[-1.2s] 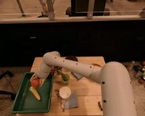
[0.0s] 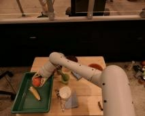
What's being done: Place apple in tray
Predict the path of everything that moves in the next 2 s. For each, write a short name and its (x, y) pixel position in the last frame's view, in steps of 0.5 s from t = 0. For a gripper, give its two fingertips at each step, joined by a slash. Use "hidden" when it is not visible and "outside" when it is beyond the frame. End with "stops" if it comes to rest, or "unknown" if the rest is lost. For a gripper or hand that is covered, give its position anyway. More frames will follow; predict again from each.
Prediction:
robot's right gripper: (35, 82)/(35, 82) (37, 82)/(36, 81) (41, 86)/(34, 78) (44, 87)/(33, 75) (45, 87)/(34, 75)

